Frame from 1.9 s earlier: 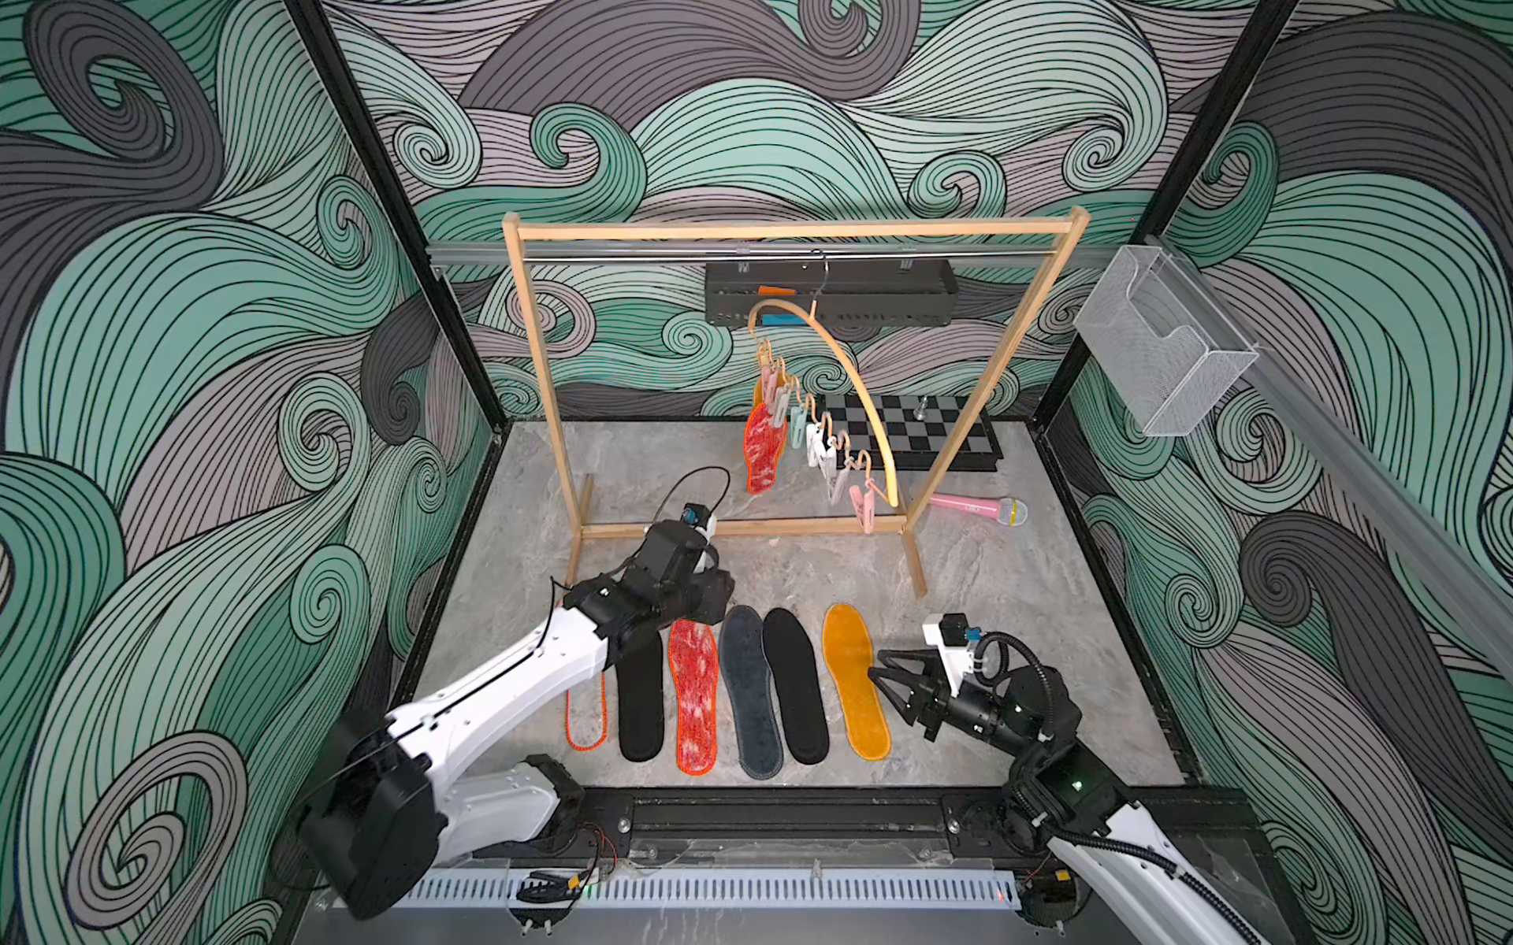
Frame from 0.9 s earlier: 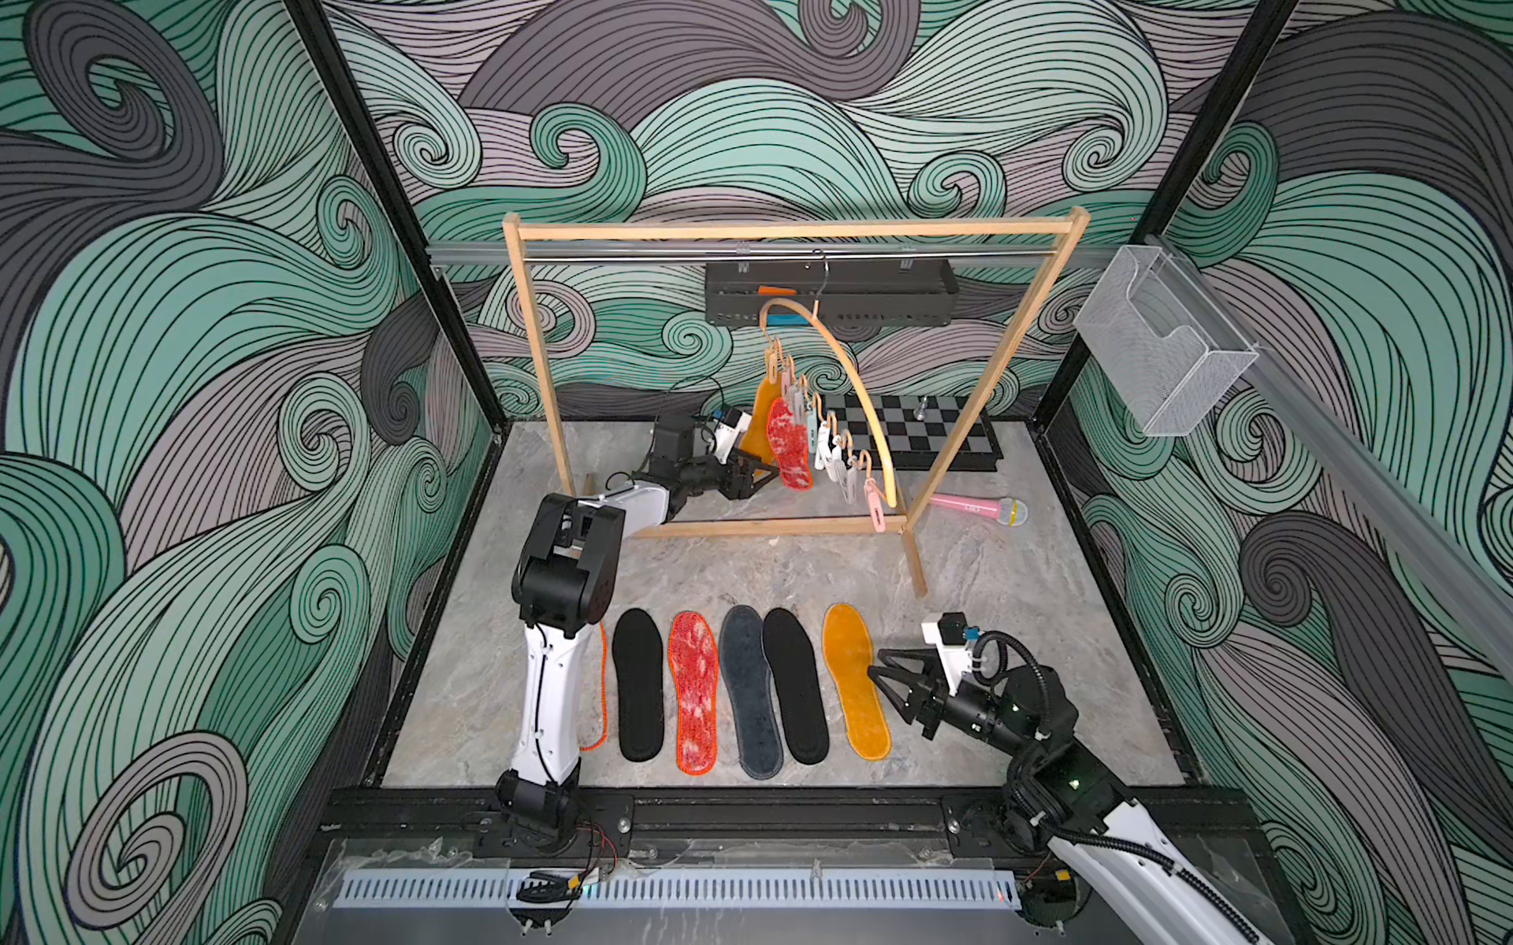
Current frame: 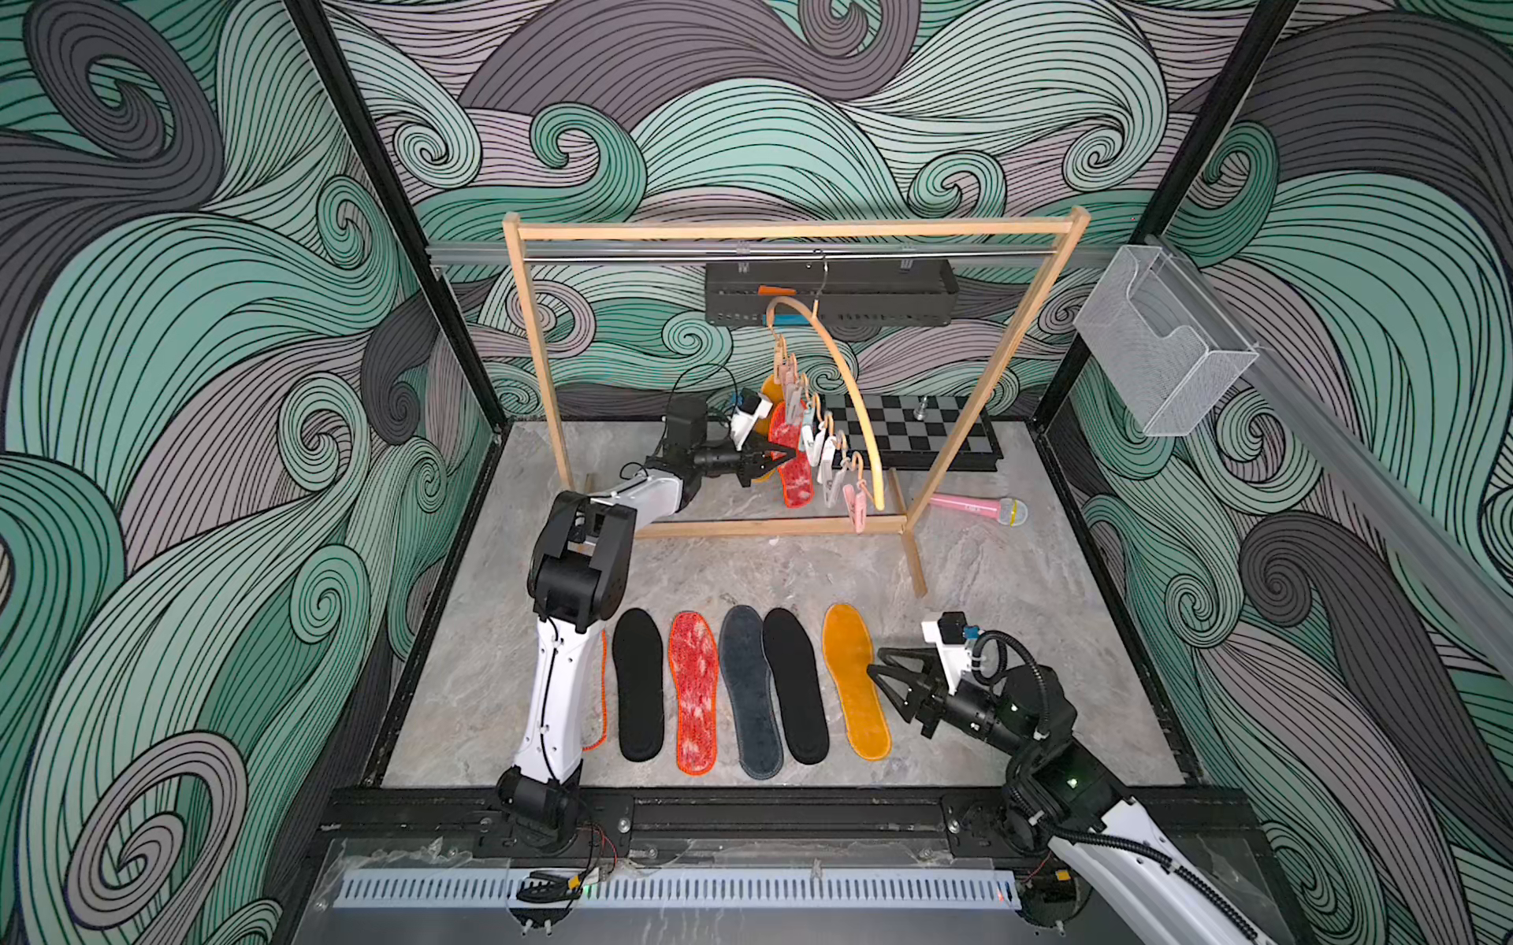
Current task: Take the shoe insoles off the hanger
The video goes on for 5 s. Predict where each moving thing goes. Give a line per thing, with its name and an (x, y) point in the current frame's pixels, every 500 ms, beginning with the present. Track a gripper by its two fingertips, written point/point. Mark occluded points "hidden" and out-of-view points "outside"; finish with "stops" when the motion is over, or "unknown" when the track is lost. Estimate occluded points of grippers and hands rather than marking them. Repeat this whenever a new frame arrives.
curved hanger with clips: (823, 399) (827, 409) (831, 409) (834, 409) (830, 409) (824, 407) (843, 397) (853, 396) stops
robot's left gripper: (793, 452)/(794, 453) (792, 470)/(792, 470) (790, 477)/(791, 477) (788, 481)/(789, 482) (788, 482)/(788, 483) (788, 485)/(788, 485) (788, 482)/(789, 483) (788, 485)/(788, 486) (788, 486)/(788, 487) (777, 483)/(778, 484) (770, 476)/(771, 476)
robot's right gripper: (866, 669)/(877, 655) (864, 664)/(876, 650) (814, 548)/(828, 538) (812, 463)/(824, 458) (794, 431)/(799, 423) (782, 413)/(783, 405) (776, 411)/(776, 405) (774, 414)/(774, 406) (778, 440)/(779, 432) (778, 438)/(778, 433) (775, 411)/(773, 404)

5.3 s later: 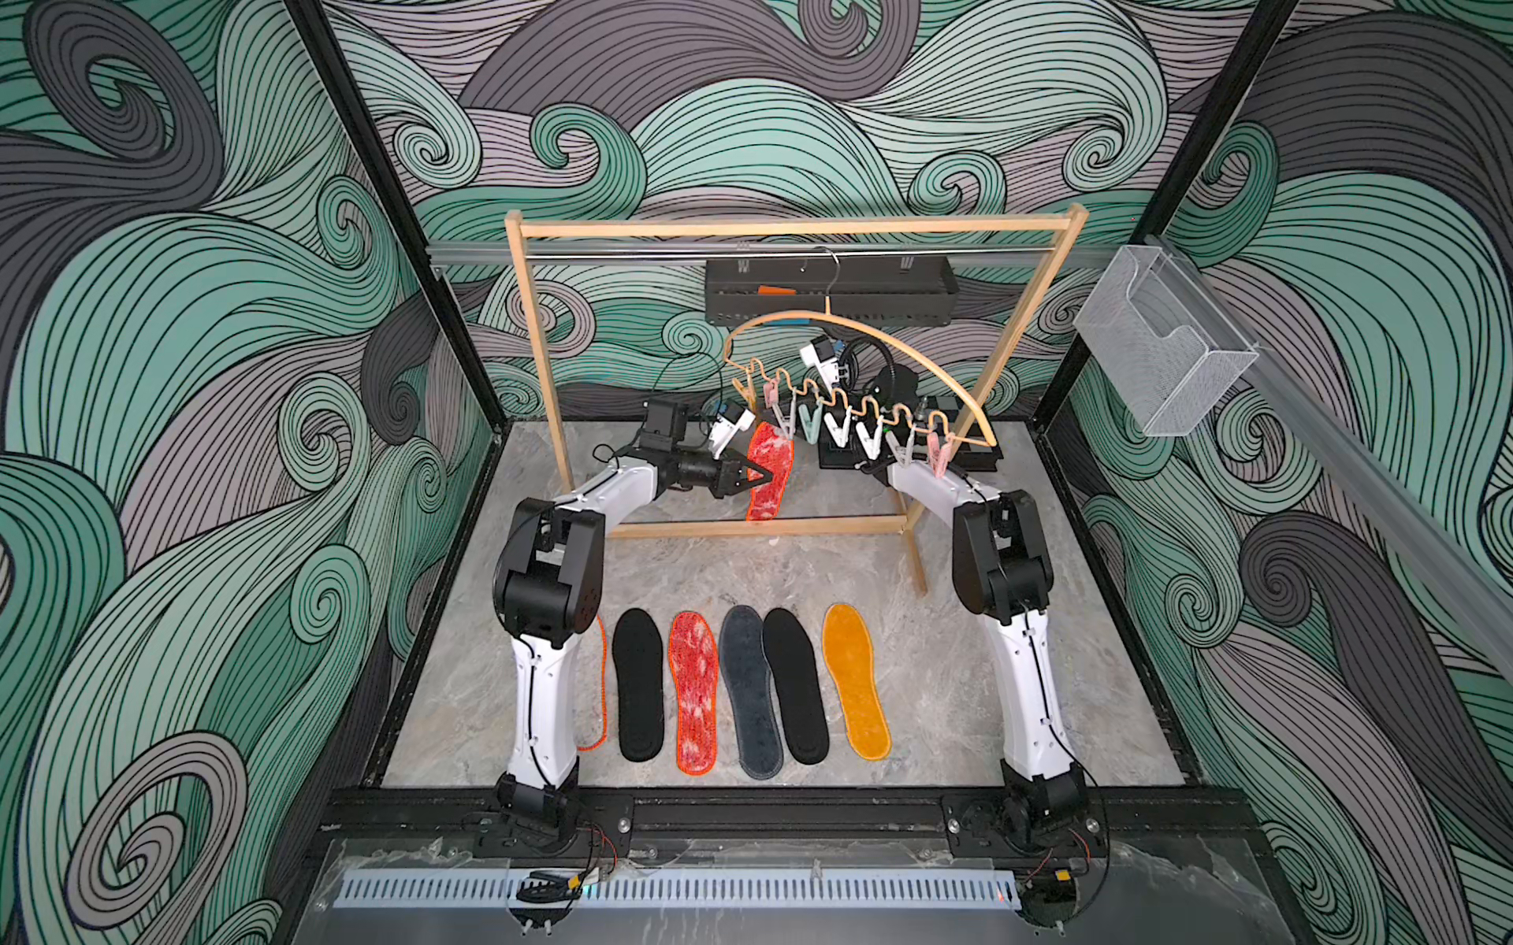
red patterned insole: (768, 468) (768, 468) (766, 471) (754, 496) (751, 554) (831, 618) (893, 656) (903, 667) stops
robot's left gripper: (770, 476)/(771, 477) (771, 477)/(772, 478) (770, 478)/(771, 479) (758, 475)/(758, 475) (744, 573)/(745, 573) (816, 644)/(817, 644) (897, 642)/(899, 642) (905, 647)/(919, 643) (878, 656)/(904, 656) (875, 666)/(901, 669) (867, 650)/(891, 656)

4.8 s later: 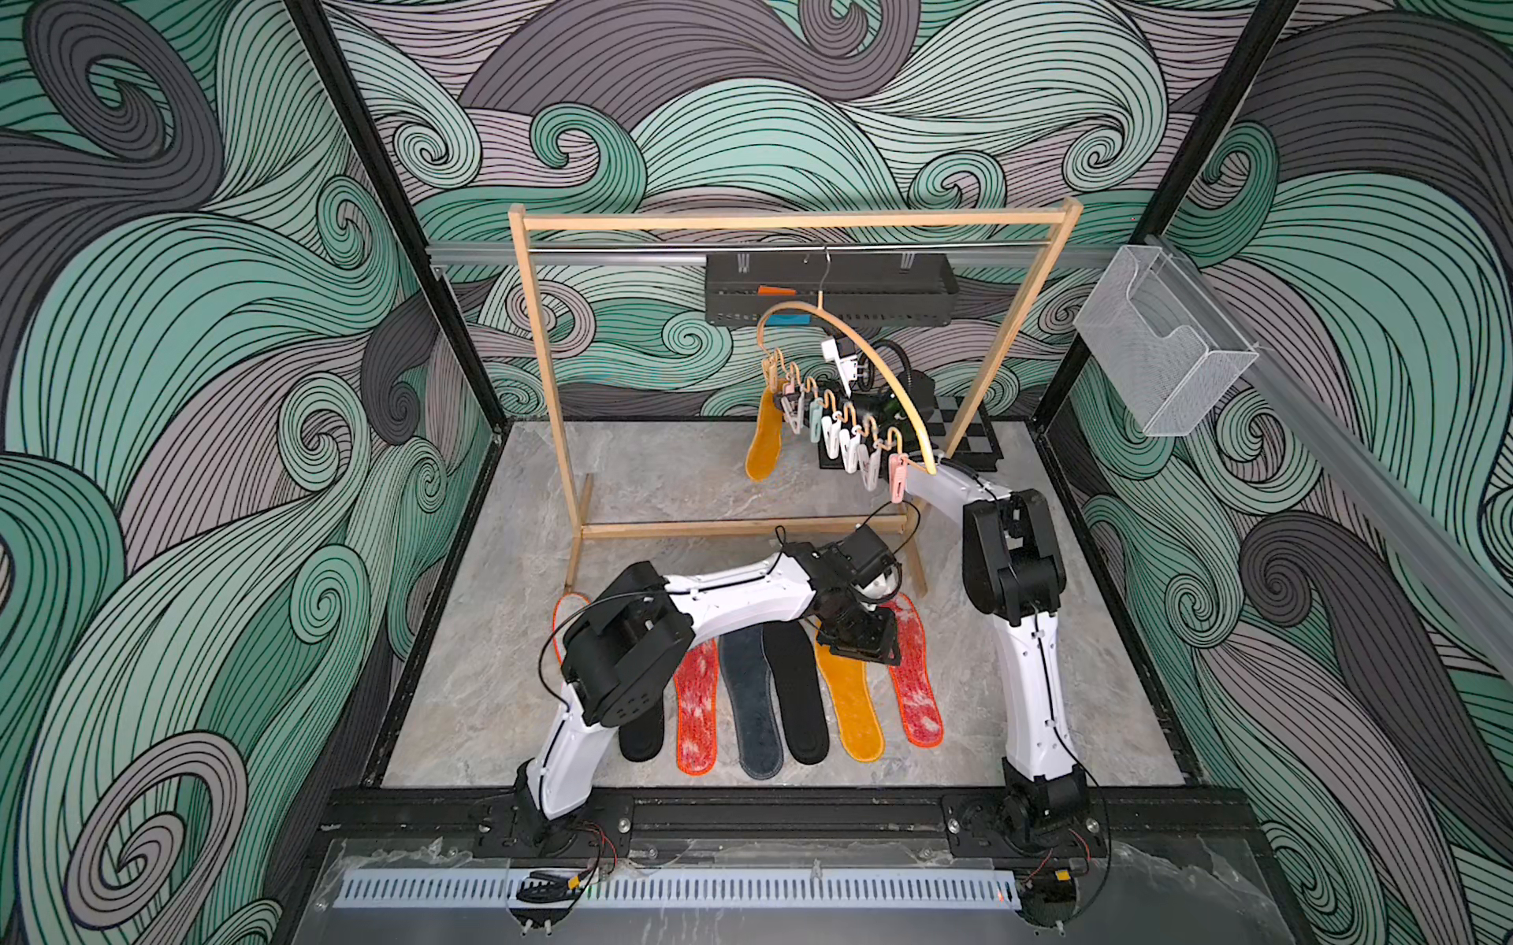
robot's left gripper: (872, 659)/(898, 663) (757, 615)/(781, 625) (641, 626)/(668, 636) (643, 626)/(671, 637) (643, 626)/(672, 637) (646, 627)/(674, 639) (647, 628)/(676, 640) (647, 627)/(676, 640) (648, 628)/(677, 640) (645, 623)/(677, 635) (704, 542)/(741, 551)
robot's right gripper: (777, 400)/(776, 397) (778, 400)/(778, 396) (778, 400)/(778, 396) (780, 427)/(780, 421) (785, 444)/(787, 438) (791, 495)/(795, 491) (816, 549)/(825, 543) (847, 611)/(864, 600) (876, 665)/(891, 652) stops

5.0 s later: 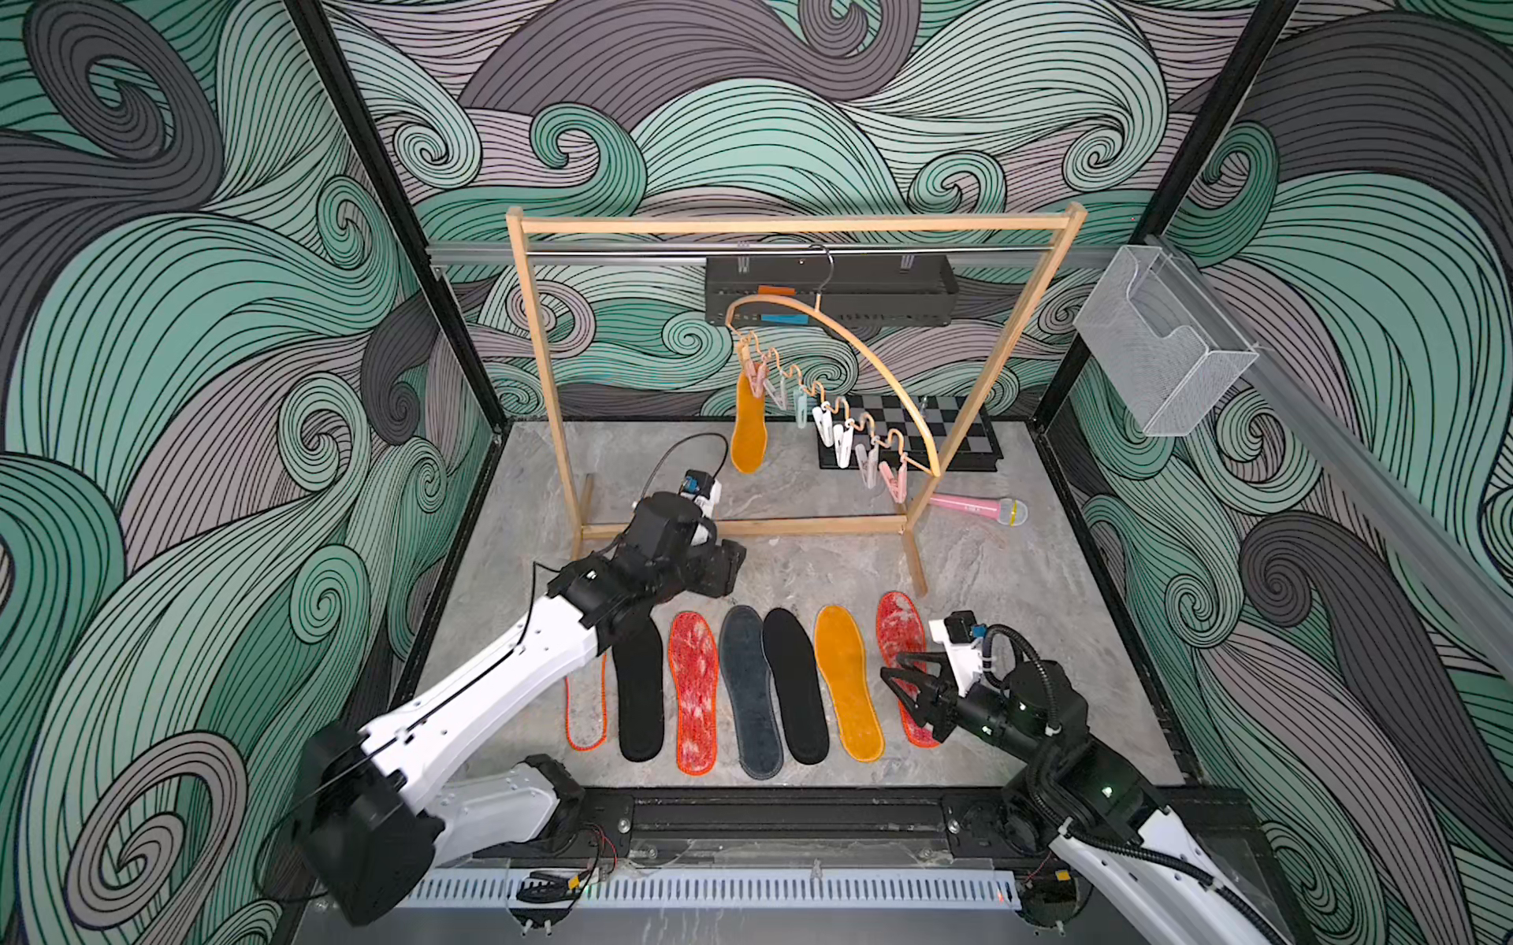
orange insole: (749, 418) (735, 425) (745, 413) (749, 418) (768, 416) (777, 422) (783, 437) (786, 444) (789, 457) (790, 467) (790, 470)
robot's left gripper: (704, 542)/(741, 551) (702, 469)/(738, 475) (717, 436)/(749, 448) (731, 419)/(755, 434) (764, 419)/(766, 420) (775, 433)/(775, 434) (777, 445)/(777, 446) (780, 453)/(781, 454) (783, 462)/(784, 463) (784, 473)/(785, 473) (785, 480)/(785, 480)
robot's right gripper: (880, 673)/(896, 659) (879, 674)/(895, 659) (878, 674)/(893, 661) (876, 674)/(892, 660) (875, 675)/(890, 661) (871, 670)/(888, 655) (827, 611)/(848, 598) (805, 515)/(826, 510) (799, 448)/(819, 443) (800, 411)/(816, 403) (790, 400)/(798, 389)

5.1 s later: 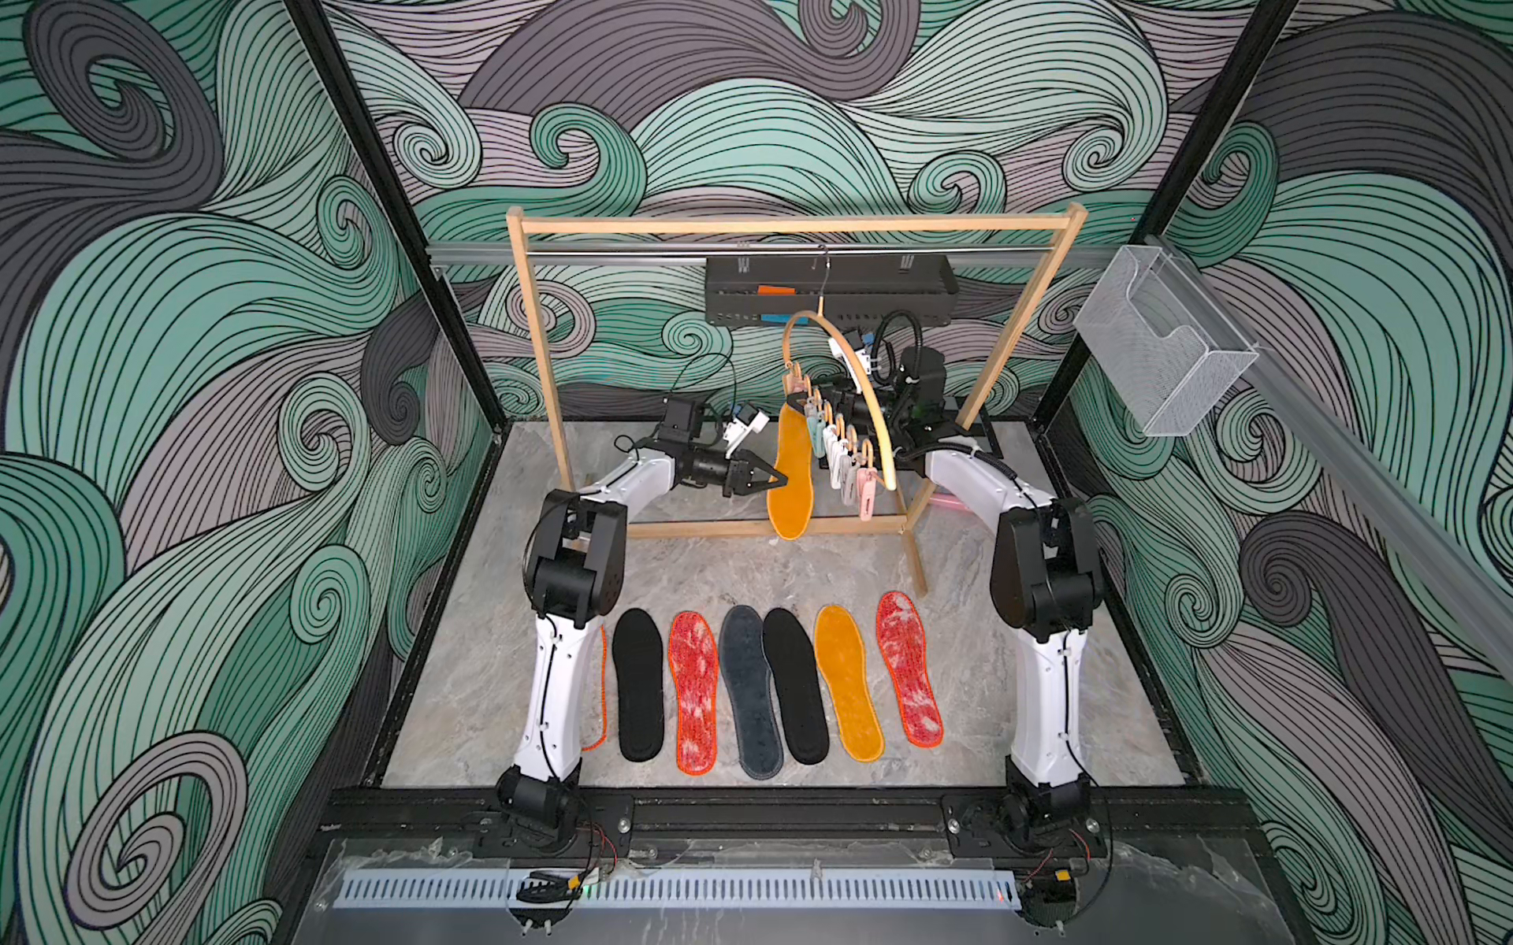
orange insole: (790, 470) (786, 472) (785, 475) (785, 475) (785, 475) (785, 475) (785, 476) (777, 489) (752, 497) (722, 534) (697, 598)
robot's left gripper: (785, 480)/(786, 480) (784, 483)/(784, 483) (782, 483)/(782, 483) (783, 479)/(783, 479) (782, 480)/(782, 481) (782, 482)/(782, 482) (781, 484)/(781, 485) (777, 494)/(777, 494) (751, 504)/(752, 504) (712, 539)/(714, 539) (694, 618)/(695, 619)
robot's right gripper: (789, 398)/(797, 387) (785, 403)/(790, 394) (792, 432)/(798, 424) (784, 411)/(787, 403) (773, 395)/(773, 385) (772, 392)/(771, 385) stops

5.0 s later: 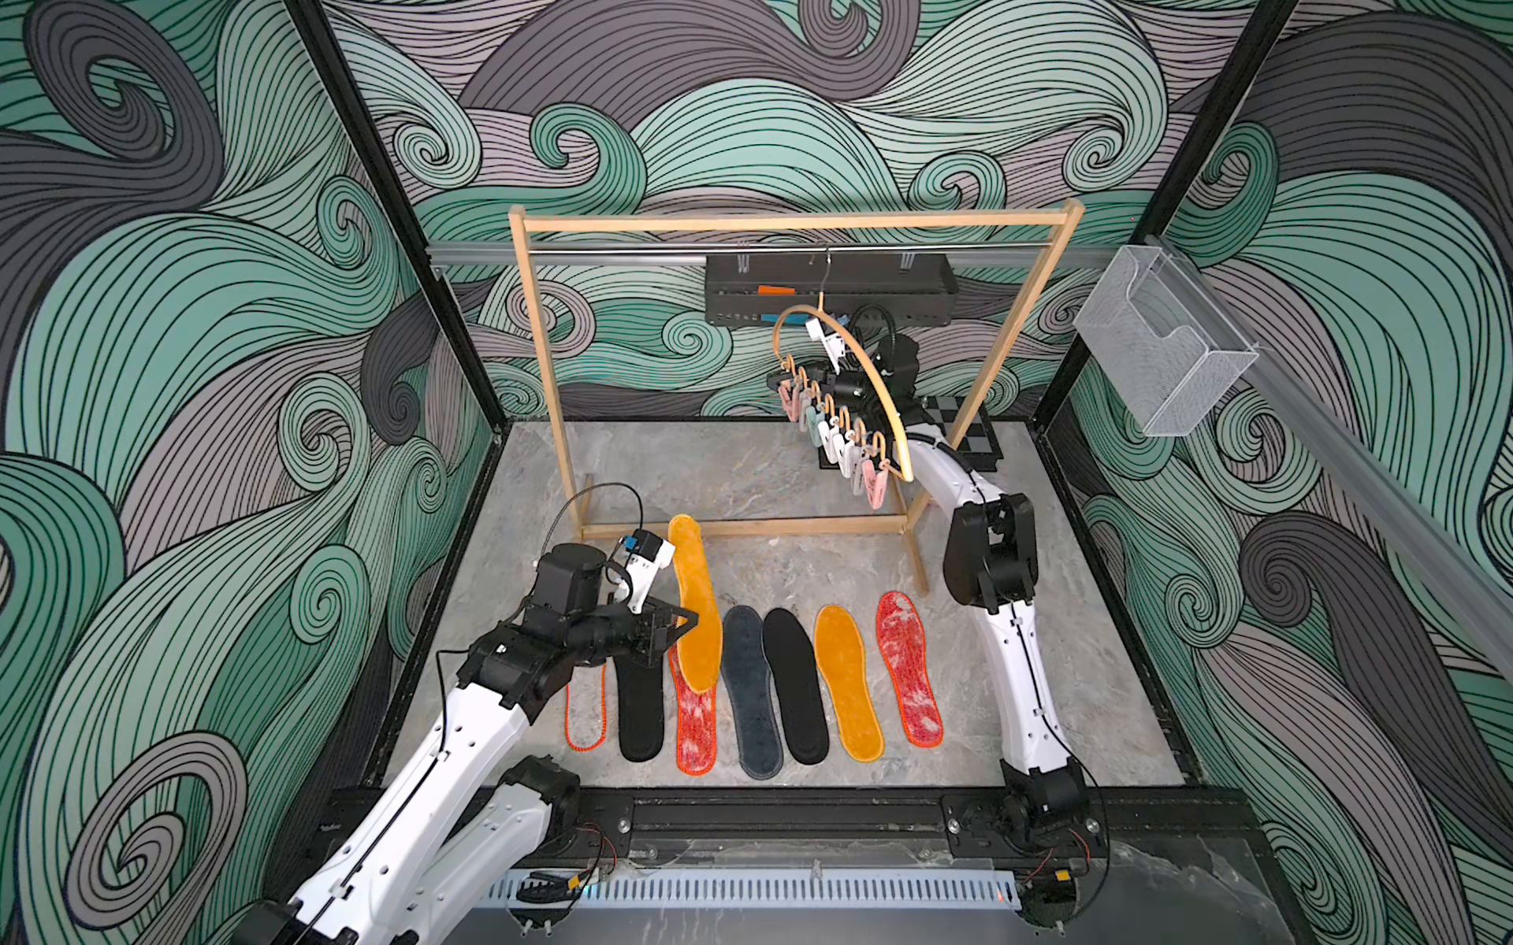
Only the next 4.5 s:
orange insole: (695, 602) (695, 603) (696, 606) (702, 610) (714, 612) (742, 620) (843, 628) (923, 632) (956, 644) (962, 658)
robot's left gripper: (694, 618)/(695, 619) (694, 620)/(696, 621) (696, 622)/(697, 622) (700, 627)/(701, 627) (704, 630)/(705, 631) (733, 631)/(734, 631) (854, 632)/(855, 633) (929, 635)/(930, 635) (961, 638)/(963, 638) (952, 661)/(968, 662)
robot's right gripper: (769, 380)/(770, 377) (770, 414)/(774, 410) (785, 460)/(791, 458) (803, 539)/(814, 536) (832, 609)/(849, 596) (896, 636)/(921, 622) (916, 633)/(945, 627) (984, 628)/(1023, 646) (1011, 633)/(1048, 659) (1011, 634)/(1049, 660)

